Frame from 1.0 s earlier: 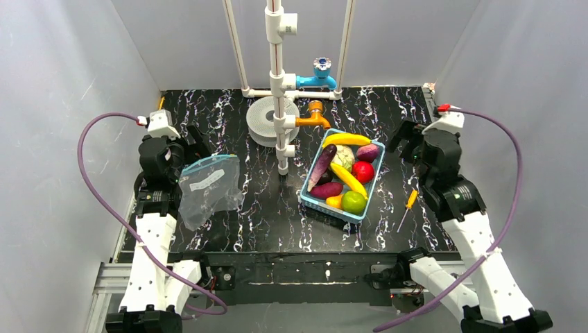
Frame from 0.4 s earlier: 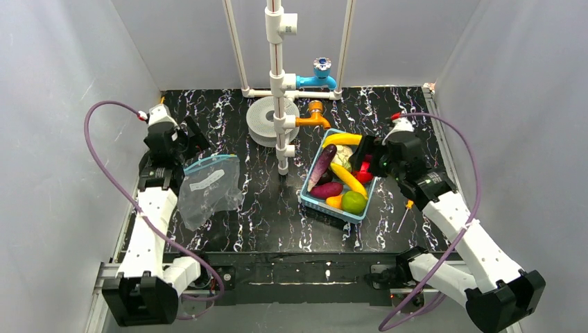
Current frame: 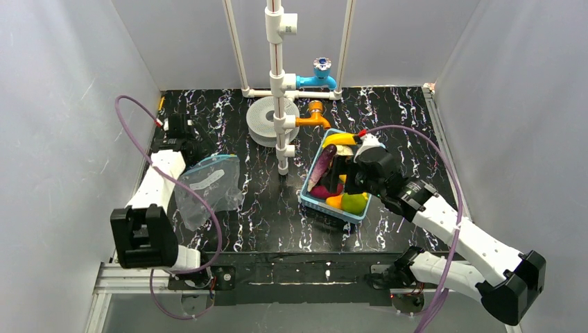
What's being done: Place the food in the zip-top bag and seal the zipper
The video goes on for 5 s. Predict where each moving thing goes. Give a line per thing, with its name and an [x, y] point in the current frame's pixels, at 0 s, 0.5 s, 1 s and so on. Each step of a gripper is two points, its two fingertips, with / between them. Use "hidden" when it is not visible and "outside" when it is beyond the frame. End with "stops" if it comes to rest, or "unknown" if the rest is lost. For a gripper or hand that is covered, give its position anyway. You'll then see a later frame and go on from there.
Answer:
clear zip-top bag with blue zipper: [210, 190] [209, 190] [215, 195] [214, 192] [214, 191] [212, 186] [210, 185] [214, 189] [219, 194] stops
robot's left gripper: [189, 165]/[211, 152] [210, 173]/[230, 159] [236, 178]/[257, 167] [214, 152]/[237, 142] [188, 150]/[214, 142] [187, 155]/[211, 145] [199, 159]/[221, 149] [206, 163]/[226, 152] [213, 163]/[233, 156] [210, 157]/[231, 147] [214, 169]/[231, 154]
robot's right gripper: [322, 181]/[346, 180] [306, 194]/[329, 189] [293, 204]/[316, 197] [251, 204]/[277, 195] [229, 209]/[252, 192] [228, 200]/[248, 181] [231, 205]/[238, 197] [244, 210]/[244, 210] [248, 219]/[248, 219] [252, 222]/[252, 222] [254, 222]/[254, 222]

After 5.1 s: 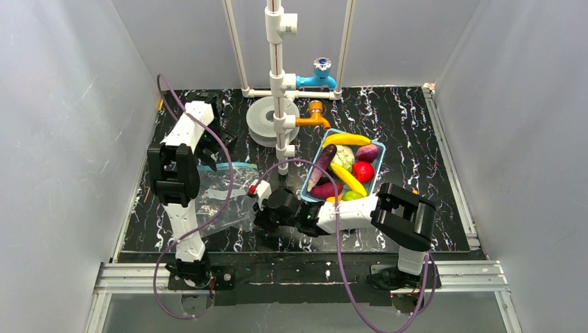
clear zip-top bag with blue zipper: [222, 196] [222, 197] [223, 200] [221, 196] [219, 180] [242, 176] [249, 174] [248, 175] [247, 178] [246, 178] [247, 171]
robot's left gripper: [214, 170]/[231, 155] [219, 180]/[231, 164] [219, 189]/[228, 177] [220, 174]/[220, 174] [230, 168]/[230, 168] [251, 176]/[251, 176] [255, 176]/[255, 176] [255, 177]/[255, 177] [244, 171]/[256, 179] [234, 165]/[251, 174] [243, 170]/[249, 173]
robot's right gripper: [254, 222]/[254, 222] [256, 221]/[256, 221] [255, 221]/[255, 221] [255, 219]/[256, 219] [258, 214]/[266, 207] [262, 197]/[276, 193] [268, 177]/[287, 177] [261, 171]/[278, 170] [261, 180]/[261, 180] [253, 181]/[253, 181] [257, 175]/[257, 175]

